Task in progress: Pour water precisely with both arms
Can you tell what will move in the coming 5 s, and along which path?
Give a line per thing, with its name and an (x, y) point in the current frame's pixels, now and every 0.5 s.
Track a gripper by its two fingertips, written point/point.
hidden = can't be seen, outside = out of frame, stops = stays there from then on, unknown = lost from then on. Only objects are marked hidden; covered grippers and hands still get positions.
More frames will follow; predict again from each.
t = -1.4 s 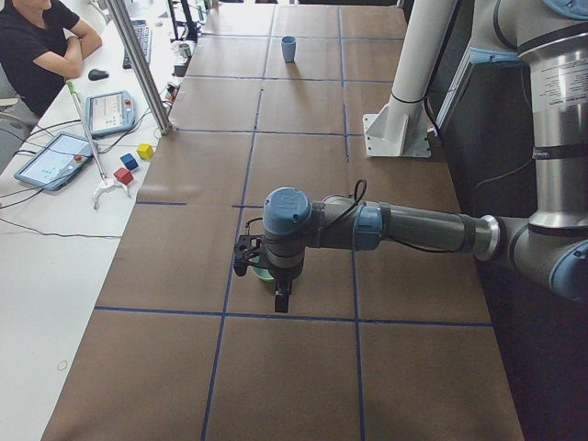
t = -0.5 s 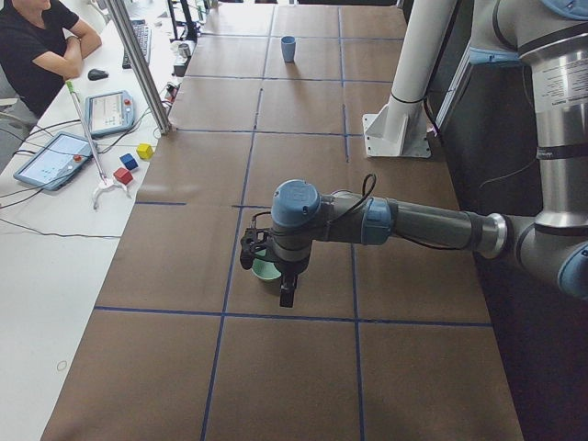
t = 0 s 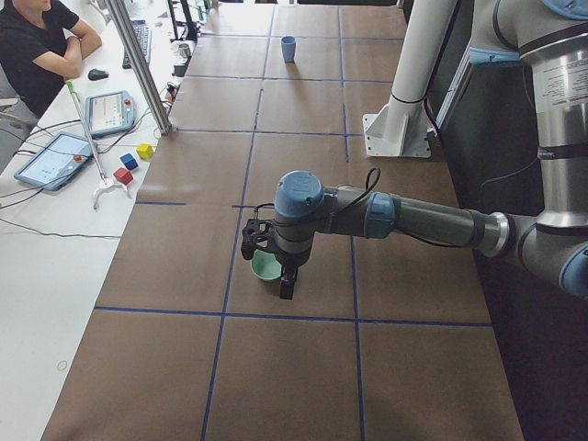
robot's left gripper: (287, 295)/(292, 262) (287, 294)/(292, 262) (290, 296)/(294, 263) (289, 296)/(293, 265) (277, 297)/(279, 267) (270, 291)/(271, 263) (267, 287)/(268, 261) (271, 290)/(272, 267) (272, 286)/(273, 276) (270, 269)/(270, 269) (263, 223)/(263, 222)

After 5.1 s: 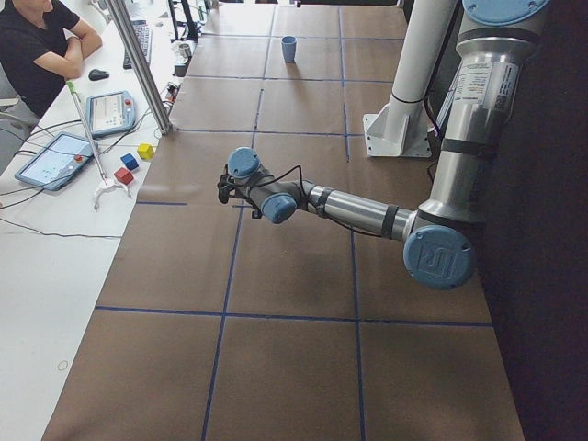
robot's left gripper: (263, 211)/(263, 210) (277, 165)/(277, 164) (284, 142)/(284, 141) (281, 137)/(281, 136) (283, 135)/(283, 134) (284, 137)/(284, 126) (278, 129)/(277, 110) (275, 133)/(273, 113) (272, 146)/(272, 124) (274, 158)/(274, 136) (277, 173)/(279, 151)
robot's right gripper: (299, 7)/(296, 1) (299, 8)/(296, 1) (299, 8)/(296, 1) (299, 8)/(296, 2) (299, 9)/(296, 2) (298, 11)/(295, 4) (294, 15)/(292, 8) (296, 21)/(295, 14) (301, 31)/(300, 23) (301, 40)/(302, 30) (303, 49)/(303, 38)

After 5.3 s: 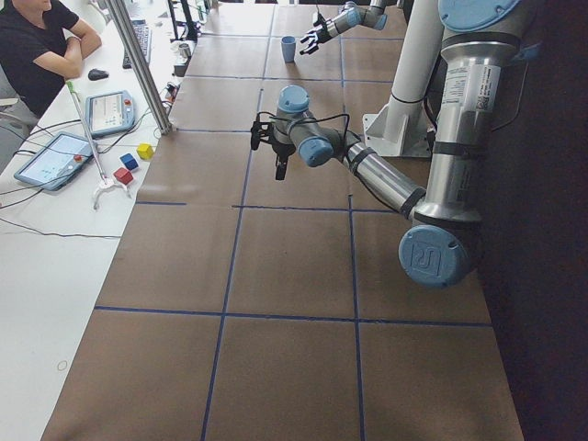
blue cup: (288, 49) (288, 49) (288, 49) (288, 49) (287, 49) (287, 49) (286, 49) (283, 48) (281, 49) (279, 53) (277, 57)
robot's left gripper: (279, 179)/(281, 157) (279, 180)/(281, 158) (279, 180)/(281, 158) (279, 180)/(281, 158) (279, 180)/(281, 158) (278, 180)/(281, 158) (277, 180)/(280, 158) (279, 181)/(281, 159) (280, 182)/(281, 160) (281, 192)/(284, 170) (281, 202)/(286, 180)
robot's right gripper: (301, 53)/(301, 42) (299, 57)/(298, 45) (296, 56)/(296, 45) (292, 54)/(293, 44) (289, 55)/(290, 44) (287, 55)/(288, 44) (285, 54)/(287, 43) (282, 54)/(283, 45) (278, 54)/(279, 44) (273, 57)/(273, 46) (271, 63)/(271, 50)

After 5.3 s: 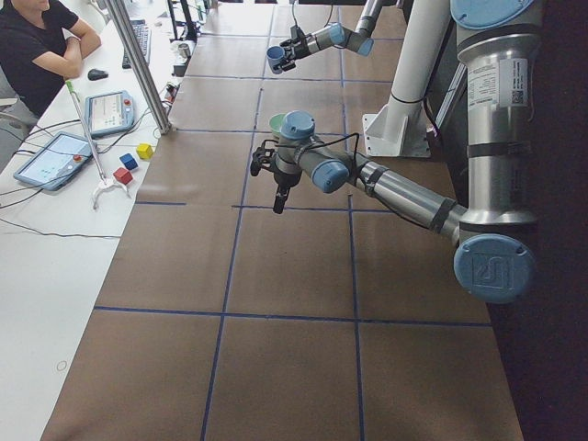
blue cup: (276, 59) (283, 73) (283, 82) (283, 90) (280, 92) (277, 94) (277, 95) (278, 95) (279, 95) (280, 89) (282, 80)
robot's left gripper: (279, 213)/(285, 191) (278, 225)/(286, 202) stops
robot's right gripper: (275, 70)/(274, 57) (282, 86)/(279, 71) (285, 96)/(281, 79) (282, 101)/(278, 84) (281, 101)/(276, 84) (277, 104)/(272, 87) (277, 104)/(271, 88) (278, 104)/(272, 88) (278, 104)/(273, 88) (278, 105)/(274, 88) (279, 94)/(276, 77)

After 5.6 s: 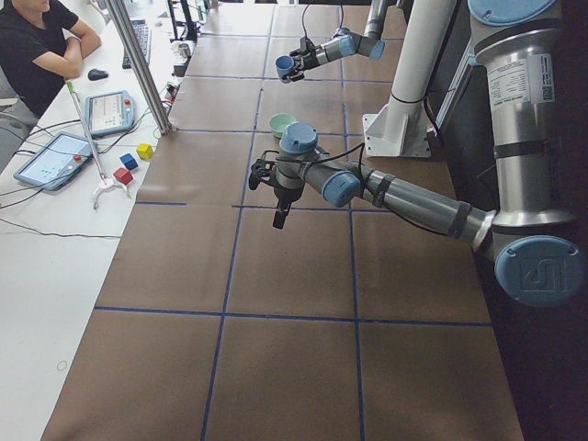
blue cup: (285, 68) (285, 59) (287, 53) (288, 50) stops
robot's right gripper: (283, 79)/(283, 65) (284, 67)/(284, 56) (284, 57)/(285, 48) (286, 52)/(287, 44) (288, 51)/(288, 43) (288, 52)/(288, 43) (288, 52)/(289, 42) (291, 49)/(291, 39) (294, 46)/(294, 37) (302, 42)/(301, 33) (306, 38)/(303, 29)

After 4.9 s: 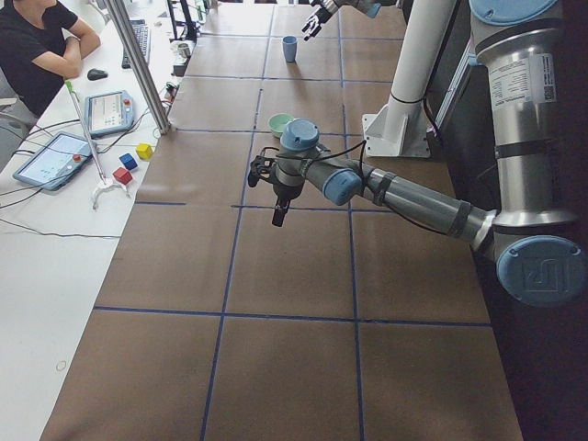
green bowl: (283, 126) hidden hidden hidden hidden (283, 126) (283, 126) (283, 126) (281, 132) (279, 142) (277, 151)
robot's left gripper: (278, 225)/(286, 201) (277, 221)/(283, 197) (278, 190)/(280, 167) (286, 157)/(286, 137) (283, 144)/(282, 128) (285, 140)/(284, 126) (288, 141)/(286, 129) (287, 137)/(287, 132) (284, 133)/(283, 132) (278, 141)/(278, 141) (277, 165)/(277, 164)
robot's right gripper: (306, 40)/(304, 31) (303, 28)/(301, 21) (298, 20)/(295, 13) (292, 11)/(288, 5) (289, 8)/(284, 2) (287, 5)/outside (289, 2)/outside outside stops

